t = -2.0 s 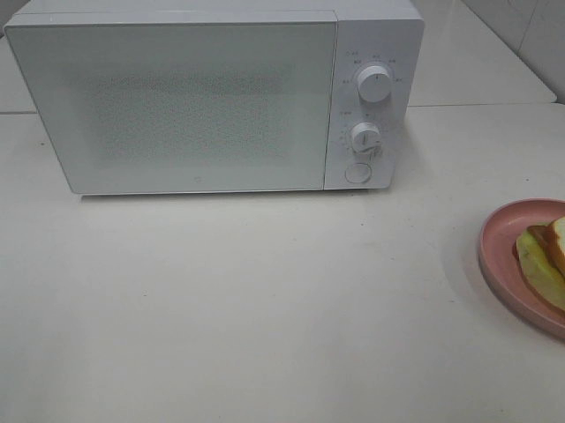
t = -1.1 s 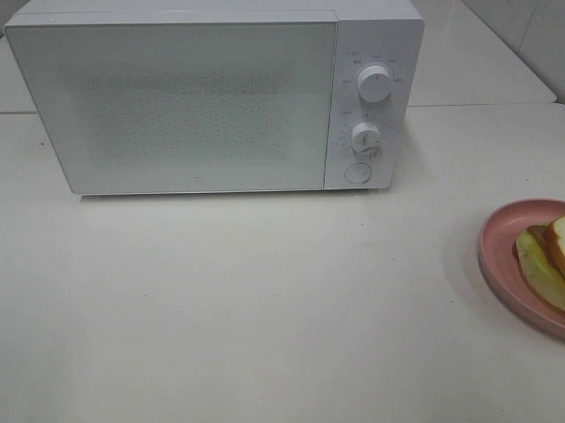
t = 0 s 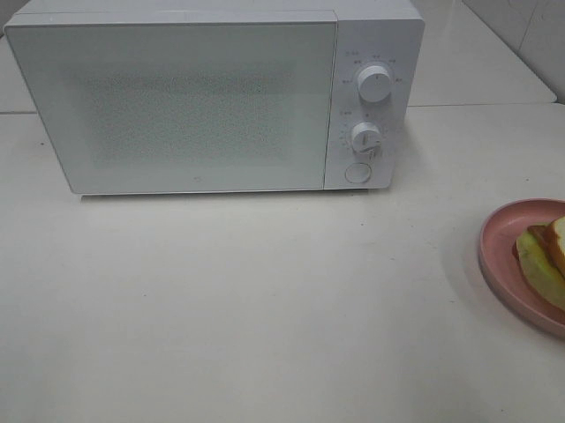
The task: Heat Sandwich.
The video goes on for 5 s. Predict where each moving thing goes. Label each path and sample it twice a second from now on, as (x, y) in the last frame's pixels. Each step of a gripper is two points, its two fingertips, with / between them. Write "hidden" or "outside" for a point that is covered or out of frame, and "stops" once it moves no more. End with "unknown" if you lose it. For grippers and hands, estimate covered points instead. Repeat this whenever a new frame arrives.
black robot gripper: outside (546, 152)/(553, 152) (501, 148)/(512, 148) (460, 165)/(470, 165) (420, 182)/(428, 182) (397, 196)/(404, 196) (387, 197)/(393, 198) (387, 192)/(392, 197) (395, 188)/(395, 197) (395, 199)/(395, 207) (393, 205)/(393, 213)

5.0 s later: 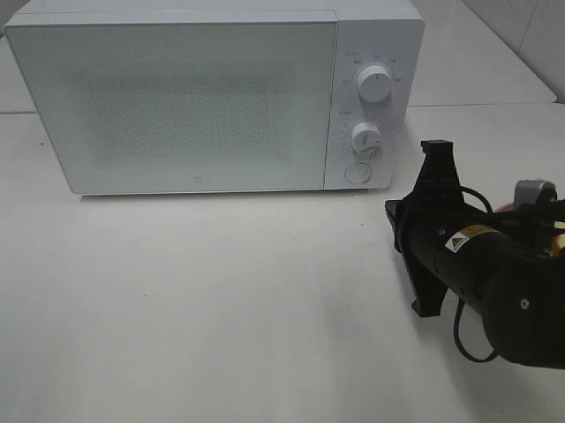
white microwave door: (181, 106) (181, 106) (181, 106) (181, 106) (181, 106) (181, 106) (181, 106) (179, 109) (143, 152) (108, 196) (88, 208)
black robot gripper: (393, 205)/(393, 213) (381, 196)/(381, 203) (369, 187)/(369, 193) (359, 181)/(359, 186) (360, 174)/(360, 180) (358, 173)/(358, 179) (356, 172)/(356, 177) stops

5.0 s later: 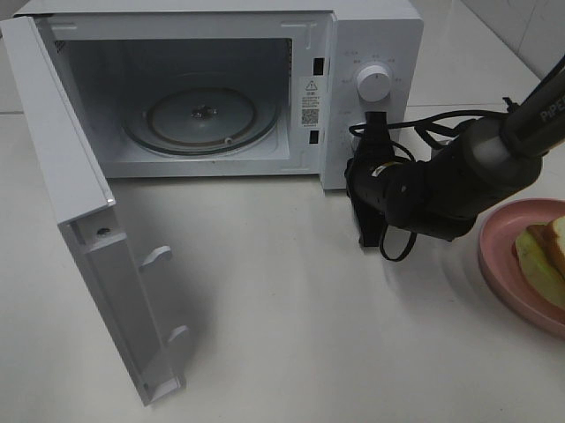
black robot gripper: (354, 168)/(354, 174) (350, 159)/(350, 165) (358, 173)/(361, 181) (353, 183)/(371, 198) (371, 248)/(428, 238) (415, 244)/(487, 222) (440, 242)/(520, 226) (454, 252)/(540, 237) (460, 266)/(549, 252) (454, 288)/(533, 271) (452, 298)/(525, 279)

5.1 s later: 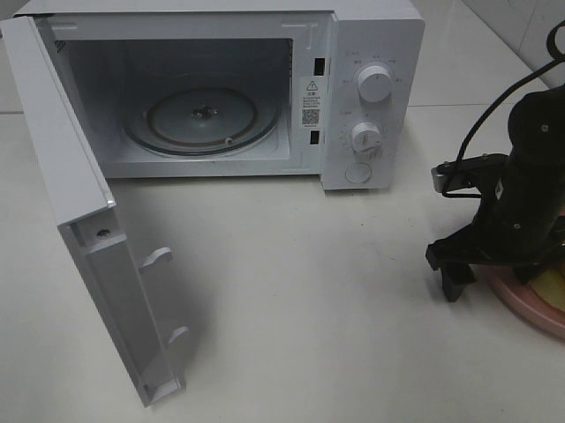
pink plate with sandwich: (533, 266) (534, 269) (536, 268) (540, 266) (541, 257) (542, 255) (540, 263) (534, 269) (524, 274) (498, 264) (464, 245)
black robot gripper: (452, 300)/(524, 281) (486, 295)/(504, 285) (494, 295)/(511, 284) (506, 296)/(521, 284) (510, 295)/(525, 281) (517, 304)/(531, 288) (523, 317)/(535, 299) (521, 327)/(530, 307) (512, 336)/(519, 315) (491, 322)/(497, 301) (472, 298)/(475, 277)

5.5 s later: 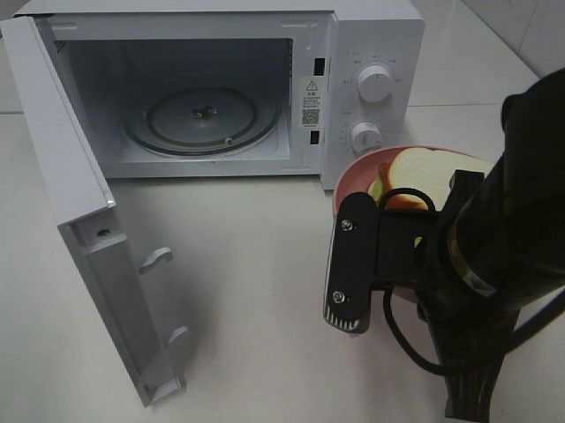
pink plate with sandwich: (429, 225) (382, 218) (342, 215) (329, 221) (317, 228) (296, 219) (271, 204) (241, 185) (223, 169) (205, 158) (186, 146)
black robot gripper: (452, 273)/(454, 254) (421, 263)/(422, 244) (395, 256)/(396, 237) (386, 258)/(387, 238) (377, 260)/(379, 240) (359, 244)/(361, 226) (334, 223)/(336, 206) (301, 200)/(303, 184) (279, 181)/(281, 166) (258, 168)/(259, 154) (234, 155)/(236, 142)

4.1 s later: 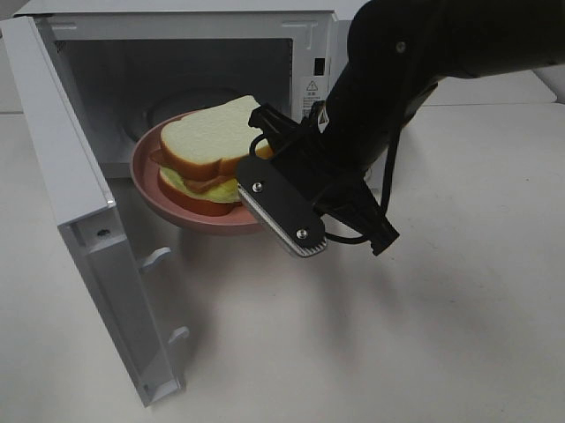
pink plate with sandwich: (221, 167) (202, 156) (183, 144) (179, 136) (181, 124) (186, 116) (193, 119) (200, 120) stops
black robot gripper: (276, 179)/(278, 164) (253, 166)/(255, 152) (230, 153)/(232, 140) (218, 145)/(220, 133) (212, 138)/(214, 127) (212, 133)/(214, 123) (217, 137)/(219, 126) (222, 140)/(221, 127) (227, 150)/(219, 114) (231, 161)/(223, 99) (247, 176)/(243, 95)

